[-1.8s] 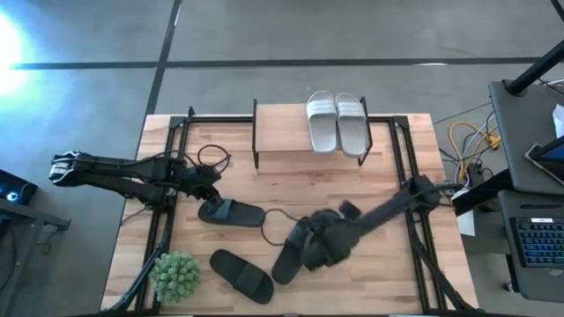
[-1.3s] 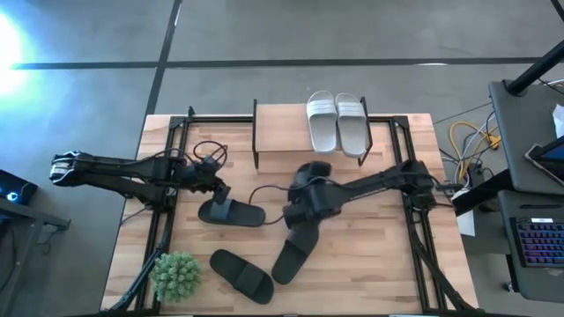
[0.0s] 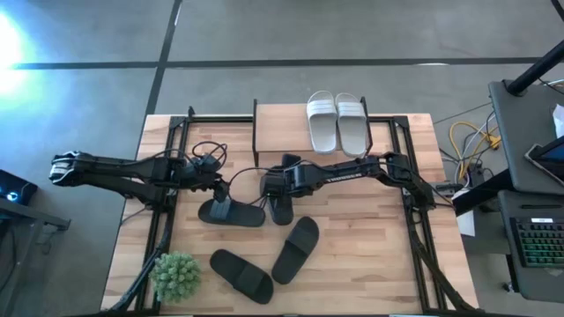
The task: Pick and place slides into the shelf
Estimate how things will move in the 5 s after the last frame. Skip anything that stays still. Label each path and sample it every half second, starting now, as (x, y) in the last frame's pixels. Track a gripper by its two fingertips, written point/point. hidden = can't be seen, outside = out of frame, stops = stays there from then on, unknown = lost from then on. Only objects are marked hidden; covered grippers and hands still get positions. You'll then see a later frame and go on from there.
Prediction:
black slide with blue-gray strap: (279, 195) (280, 192) (280, 192) (280, 191) (275, 178) (271, 165) stops
robot's left gripper: (224, 175)/(231, 182) (224, 175)/(231, 182) (224, 175)/(231, 182) (224, 175)/(231, 182) (223, 175)/(231, 182) (223, 175)/(231, 182) (223, 174)/(231, 182) (205, 188)/(212, 197) (195, 179)/(199, 186) (172, 153)/(175, 157) (172, 155)/(175, 160)
robot's right gripper: (280, 183)/(282, 175) (281, 208)/(283, 197) (291, 220)/(291, 220) (283, 226)/(283, 226) (287, 216)/(287, 216) (274, 197)/(274, 197) (267, 209)/(267, 209) (245, 210)/(249, 206) (237, 208)/(246, 206) (219, 213)/(229, 213) (212, 215)/(216, 216)

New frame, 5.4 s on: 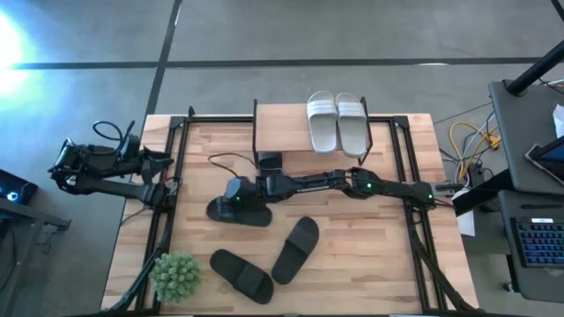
black slide with blue-gray strap: (239, 212) (283, 203) (295, 203) (292, 199) (300, 205) (312, 197) (313, 191) (297, 194) (296, 192) stops
robot's right gripper: (229, 209)/(229, 209) (270, 204)/(271, 204) (272, 192)/(272, 192) (270, 184)/(270, 184) (286, 195)/(286, 195) (299, 197)/(299, 197) (302, 179)/(303, 179) (289, 179)/(294, 183) (286, 189)/(295, 194) (286, 222)/(288, 222) (281, 228)/(281, 228)

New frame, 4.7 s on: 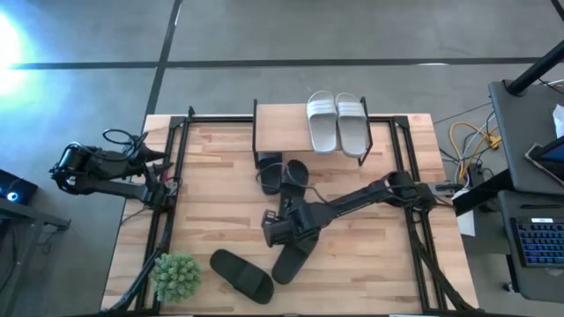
black slide with blue-gray strap: (293, 190) (293, 189) (295, 181) (295, 167) stops
robot's right gripper: (282, 225)/(282, 225) (285, 227)/(285, 227) (289, 212)/(289, 212) (295, 203)/(295, 203) (290, 197)/(290, 197) (287, 222)/(287, 222) (270, 235)/(274, 234) (289, 250)/(299, 244) (296, 254)/(304, 246) (298, 246)/(305, 238) (307, 235)/(308, 234)

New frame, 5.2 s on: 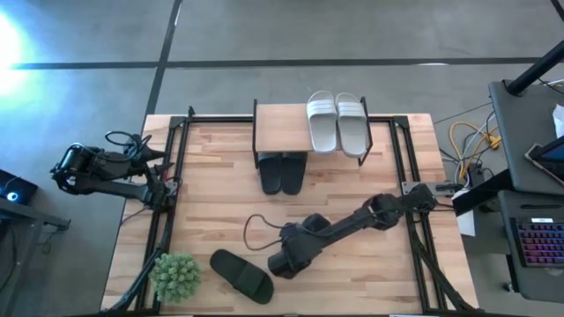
black slide: (300, 246) (304, 242) (318, 228) (328, 221) (337, 217) (345, 213) (349, 208) (348, 203) (347, 197) (347, 200) (348, 203)
robot's left gripper: (170, 155)/(174, 163) (170, 155)/(174, 163) (170, 155)/(174, 163) (170, 155)/(174, 163) (172, 153)/(176, 161) (172, 150)/(178, 156) (172, 149)/(178, 155) (172, 149)/(178, 155) (172, 149)/(178, 155) (173, 150)/(180, 155) (191, 170)/(195, 175)
robot's right gripper: (308, 237)/(308, 237) (303, 227)/(303, 227) (318, 211)/(318, 211) (348, 198)/(349, 197) (351, 197)/(352, 197) (353, 195)/(353, 195) (350, 196)/(350, 196) (346, 187)/(346, 187) (347, 186)/(348, 181) (344, 201)/(347, 195) (335, 232)/(337, 225)

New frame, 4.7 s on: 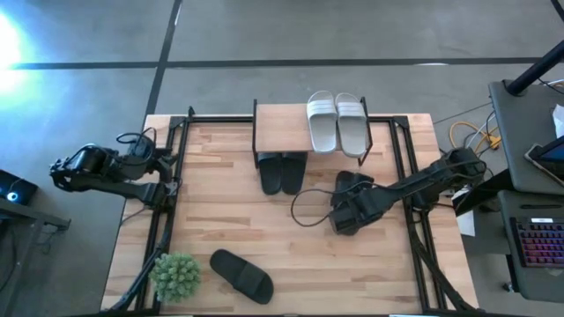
black slide: (241, 276) (241, 276) (241, 276) (241, 276) (241, 276) (270, 252) (299, 228) (303, 222) (300, 223) stops
robot's left gripper: (174, 150)/(181, 156) (209, 196)/(210, 201) (239, 237)/(241, 241) (244, 269)/(247, 274) (253, 283)/(256, 287) (288, 249)/(288, 249) (311, 209)/(311, 209) (309, 211)/(312, 208) (311, 217)/(318, 211) (299, 220)/(312, 217) (297, 229)/(310, 233)
robot's right gripper: (346, 203)/(349, 196) (333, 231)/(336, 225) (331, 225)/(335, 220) (340, 222)/(345, 217) (344, 223)/(348, 218) (363, 192)/(365, 191) (374, 173)/(375, 173) stops

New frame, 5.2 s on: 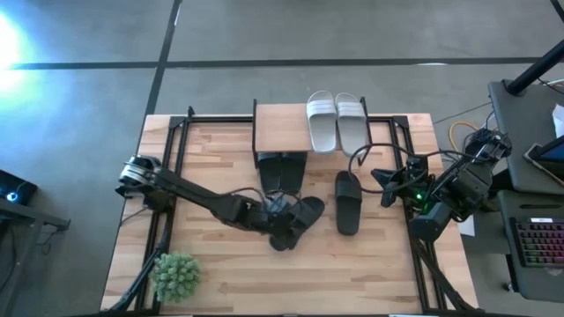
black slide: (297, 224) (298, 224) (301, 223) (310, 219) (315, 219) (316, 219) (319, 215) stops
robot's left gripper: (291, 223)/(302, 233) (277, 228)/(277, 229) (284, 230)/(284, 231) (299, 211)/(299, 212) (296, 214)/(296, 215) (300, 245)/(300, 246) (306, 233)/(306, 234) (285, 235)/(285, 236) (267, 209)/(267, 210) (263, 203)/(263, 204) (263, 205)/(264, 206)
robot's right gripper: (372, 172)/(374, 171) (372, 173)/(373, 172) (369, 182)/(371, 181) (360, 208)/(362, 207) (368, 233)/(370, 231) (365, 240)/(367, 238) (365, 250)/(367, 249) (360, 258)/(362, 258) (353, 245)/(355, 244) (352, 230)/(354, 230) (328, 255)/(329, 255)

